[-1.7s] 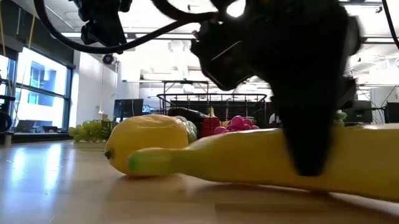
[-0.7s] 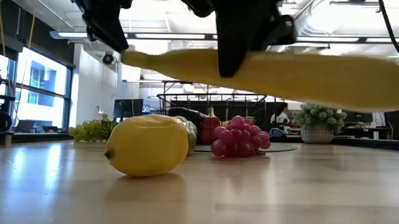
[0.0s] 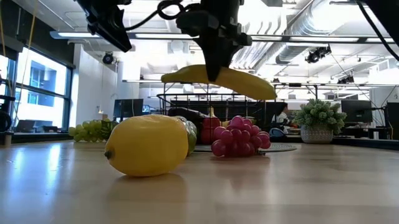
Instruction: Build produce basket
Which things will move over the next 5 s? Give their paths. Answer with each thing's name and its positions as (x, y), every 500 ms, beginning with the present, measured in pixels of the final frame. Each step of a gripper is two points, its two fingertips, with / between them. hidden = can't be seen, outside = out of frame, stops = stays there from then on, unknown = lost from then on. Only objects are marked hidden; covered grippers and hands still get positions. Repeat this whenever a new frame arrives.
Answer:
yellow banana: (221, 80) (218, 62) (214, 44) (212, 34) (216, 58) (218, 77) (227, 89) (234, 96) (241, 103) (244, 103) (238, 116)
robot's right gripper: (214, 81)/(220, 81) (216, 63)/(221, 64) (211, 44)/(215, 46) (211, 35)/(214, 39) (213, 59)/(216, 63) (215, 77)/(216, 82) (224, 90)/(227, 95) (234, 100)/(239, 106) (237, 99)/(243, 104) (243, 100)/(248, 104) (242, 98)/(250, 105)

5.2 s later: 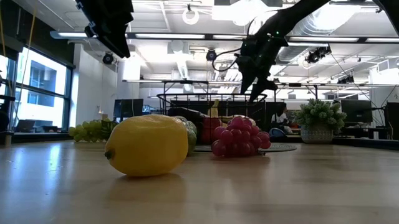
robot's left gripper: (124, 57)/(129, 57) (100, 67)/(105, 67) (84, 58)/(87, 52) (44, 40)/(38, 22) outside outside outside outside outside outside (67, 99)/(41, 97)
robot's right gripper: (241, 95)/(249, 101) (232, 80)/(240, 88) (224, 69)/(232, 79) (220, 64)/(229, 74) (220, 56)/(230, 66) (227, 38)/(238, 50) (228, 33)/(239, 46) (228, 33)/(239, 46) (228, 33)/(239, 46) (228, 36)/(239, 47) (227, 47)/(237, 55)

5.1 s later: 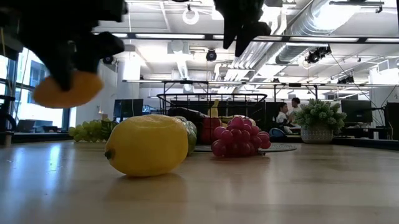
orange oblong vegetable: (68, 90) (130, 80) (173, 57) (186, 58) (192, 90) (193, 102) (197, 113) stops
robot's left gripper: (89, 92)/(70, 91) (146, 78)/(143, 78) (180, 52)/(183, 52) (191, 51)/(195, 51) (197, 82)/(201, 84) (199, 89)/(203, 93) (198, 78)/(206, 83) (189, 61)/(194, 65) (161, 52)/(166, 51) (143, 30)/(144, 24) (125, 29)/(126, 23)
robot's right gripper: (226, 50)/(236, 57) (224, 54)/(234, 59) (228, 58)/(238, 62) (227, 58)/(237, 62) (227, 58)/(237, 62) (230, 59)/(240, 64) (231, 60)/(241, 64) (227, 55)/(236, 61) (222, 47)/(232, 56) (216, 41)/(230, 52) (193, 42)/(215, 59)

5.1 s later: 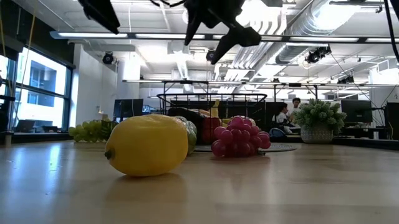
green cabbage: (178, 136) (177, 136) (176, 136) (174, 132) (170, 122) (166, 98) (169, 71) (179, 77) (182, 92) (184, 108) (183, 108)
robot's left gripper: (119, 33)/(120, 27) (109, 39)/(111, 31) (107, 39)/(109, 30) (107, 39)/(108, 31) (108, 39)/(108, 31) (108, 38)/(107, 31) (110, 41)/(110, 35) (113, 48)/(117, 46) (116, 61)/(120, 59) (113, 72)/(118, 69) (113, 79)/(124, 73)
robot's right gripper: (188, 46)/(211, 63) (170, 72)/(198, 89) (167, 112)/(199, 123) (163, 135)/(192, 144) (173, 135)/(186, 140) (166, 97)/(176, 103) (169, 68)/(176, 74) (180, 79)/(186, 83) (186, 95)/(192, 98) (186, 96)/(196, 101) (193, 87)/(202, 93)

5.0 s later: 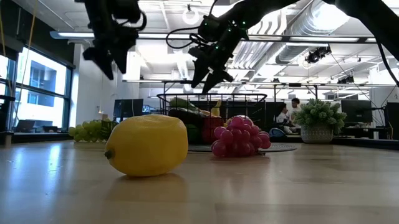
small round yellow fruit: hidden hidden hidden hidden hidden (131, 119) (148, 81) (170, 56) (190, 62) (210, 76) (227, 92)
robot's left gripper: (113, 79)/(124, 73) (111, 104)/(128, 99) (112, 118)/(130, 113) (115, 135)/(133, 132) (118, 139)/(130, 138) (127, 126)/(136, 124) (147, 86)/(153, 80) (171, 56)/(176, 51) (196, 63)/(201, 58) (215, 73)/(220, 69) (225, 95)/(230, 91)
robot's right gripper: (193, 87)/(202, 93) (194, 87)/(203, 93) (194, 87)/(203, 93) (194, 87)/(203, 93) (198, 90)/(207, 94) (207, 81)/(218, 87) (211, 67)/(222, 73) (217, 54)/(228, 60) (223, 52)/(234, 57) (228, 55)/(239, 58) (229, 56)/(240, 59)

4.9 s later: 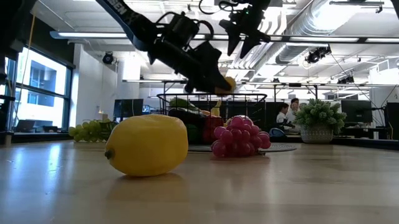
small round yellow fruit: (225, 86) (236, 114) (239, 119) stops
robot's left gripper: (224, 91)/(229, 88) (224, 100)/(231, 95) (211, 70)/(218, 62) (175, 43)/(179, 33) (148, 24)/(147, 10) (141, 20)/(137, 5) (133, 28)/(128, 15) stops
robot's right gripper: (229, 56)/(240, 58) (230, 57)/(241, 59) (228, 56)/(239, 59) (218, 45)/(227, 52) (233, 35)/(244, 46) (259, 20)/(273, 32) (296, 23)/(313, 31) (381, 49)/outside outside outside outside

